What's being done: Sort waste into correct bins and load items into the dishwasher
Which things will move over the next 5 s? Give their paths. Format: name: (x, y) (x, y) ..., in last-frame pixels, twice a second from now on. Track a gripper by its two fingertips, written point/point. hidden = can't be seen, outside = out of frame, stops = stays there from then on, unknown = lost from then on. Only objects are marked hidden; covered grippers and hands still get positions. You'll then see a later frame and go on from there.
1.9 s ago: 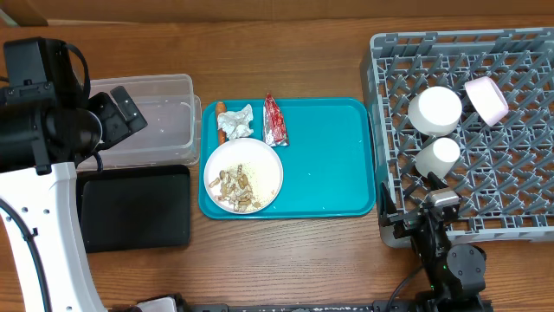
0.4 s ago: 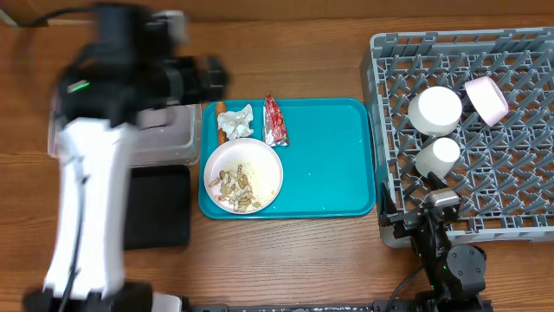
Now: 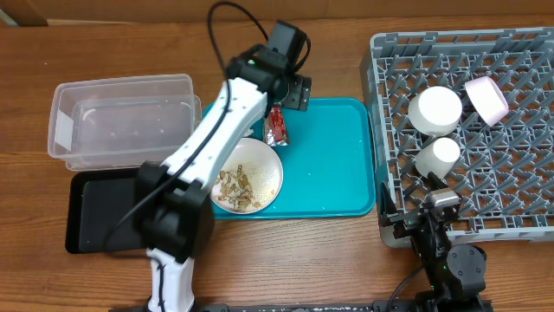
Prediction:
red foil wrapper: (274, 122) (276, 121) (271, 122) (188, 148) (166, 162) (149, 129) (143, 126) (141, 127) (142, 127) (136, 128) (128, 130)
crumpled white napkin: (235, 122) (235, 122) (235, 122) (235, 122) (235, 122) (235, 122) (235, 123) (235, 121) (172, 112) (144, 116) (151, 127)
robot's left gripper: (262, 89)/(298, 94) (274, 118)/(289, 119) (272, 104)/(272, 104) (180, 133)/(180, 133) (159, 151)/(159, 151) (134, 111)/(158, 94) (232, 94)/(263, 97) (239, 125)/(240, 125) (169, 78)/(170, 78) (155, 90)/(181, 79) (225, 116)/(246, 116)

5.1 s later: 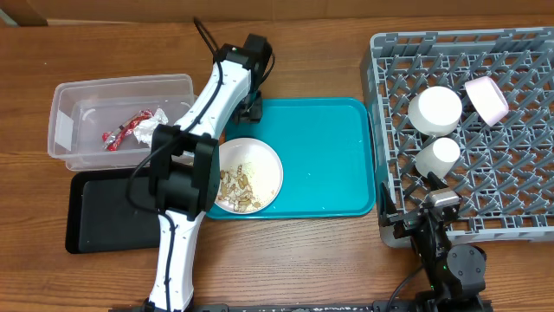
orange carrot: (221, 122) (221, 122) (221, 122) (214, 98) (176, 121) (140, 197) (148, 213) (152, 208) stops
robot's left gripper: (222, 122)/(243, 122) (211, 119)/(229, 118) (216, 119)/(224, 119) (210, 79)/(217, 78) (180, 85)/(189, 82) (110, 197)/(116, 190) (127, 219)/(143, 193) (199, 147)/(225, 140) (275, 171)/(292, 178) (281, 168)/(292, 173) (278, 171)/(286, 174)

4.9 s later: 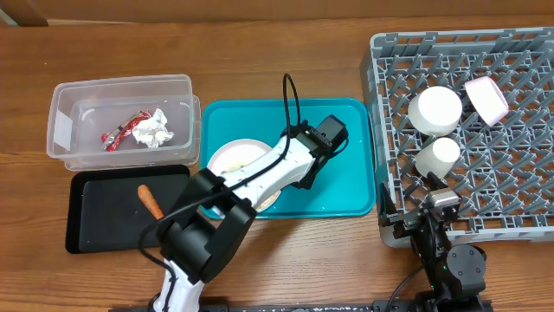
pale pink plate: (245, 177) (249, 153) (244, 137) (206, 157) (168, 177) (145, 187) (143, 183) (141, 179) (148, 174) (179, 149) (243, 96)
peanut shells and rice: (239, 189) (239, 158) (232, 139) (194, 167) (157, 194) (135, 213) (135, 219) (134, 226) (134, 224) stops
robot's left gripper: (279, 169)/(288, 173) (282, 168)/(283, 168) (284, 148)/(284, 149) (230, 142)/(231, 142) (170, 134)/(170, 134) (170, 158)/(171, 157) (149, 162)/(150, 162) (153, 171)/(153, 170) (162, 174)/(162, 174) (167, 171)/(167, 171) (206, 135)/(206, 135)

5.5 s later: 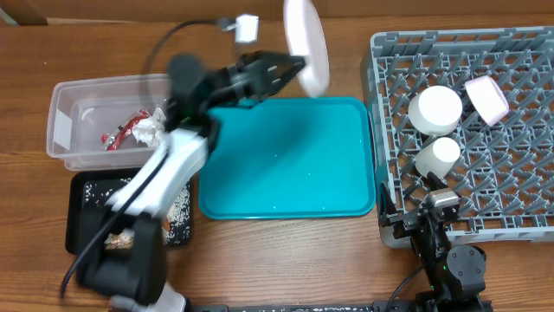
pale pink plate: (306, 43) (381, 68) (399, 104) (405, 123) stops
robot's left gripper: (313, 58)/(313, 58) (396, 67)/(396, 67) (385, 80)/(401, 74) (302, 77)/(335, 70) (184, 122)/(239, 134) (154, 156)/(212, 171) (136, 152)/(196, 167) (161, 187)/(211, 205) (170, 180)/(217, 196) stops

